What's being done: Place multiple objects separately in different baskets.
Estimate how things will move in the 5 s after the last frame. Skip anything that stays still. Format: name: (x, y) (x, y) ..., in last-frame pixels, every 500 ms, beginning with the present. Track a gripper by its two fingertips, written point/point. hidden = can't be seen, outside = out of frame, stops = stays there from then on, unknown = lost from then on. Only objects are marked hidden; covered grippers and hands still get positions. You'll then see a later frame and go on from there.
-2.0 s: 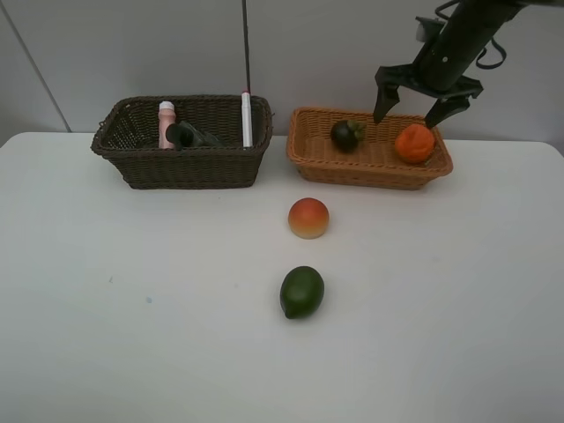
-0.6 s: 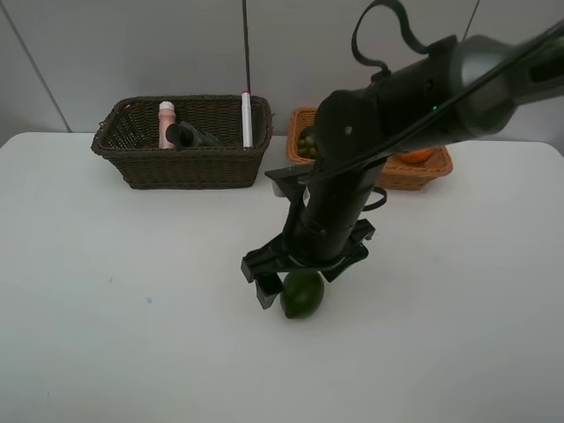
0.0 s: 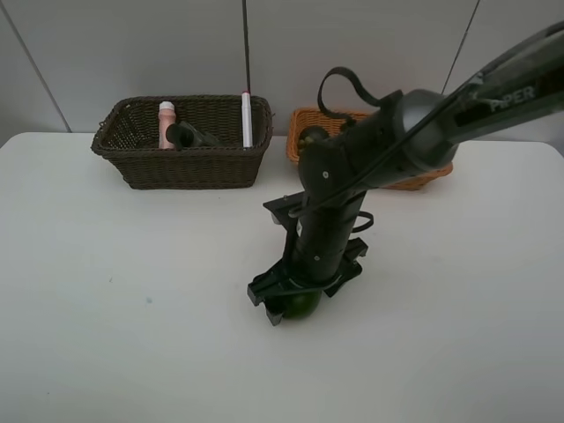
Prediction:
green lime: (302, 292) (303, 279) (332, 195) (367, 114) (360, 133) (368, 145) (375, 147) stops
black robot gripper: (275, 324)/(329, 295) (285, 307)/(325, 283) (313, 217)/(353, 200) (354, 124)/(396, 122) (362, 131)/(411, 136) (347, 177)/(403, 176) (298, 234)/(355, 221) (274, 233)/(326, 212) (277, 232)/(328, 209) (277, 227)/(327, 204) (278, 220)/(325, 196)

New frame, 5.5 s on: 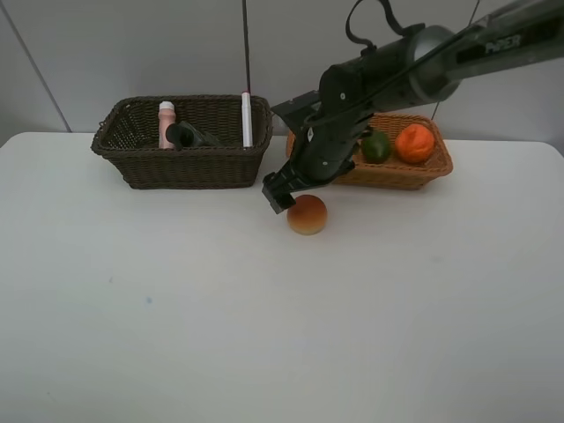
red-yellow peach: (307, 214) (308, 215) (315, 182) (323, 141) (361, 104) (353, 138) (339, 151) stops
black robot gripper: (279, 212)/(324, 188) (280, 231)/(324, 206) (288, 198)/(332, 176) (299, 152)/(342, 133) (340, 109)/(381, 99) (351, 110)/(398, 107) (411, 101)/(468, 108) outside outside outside outside

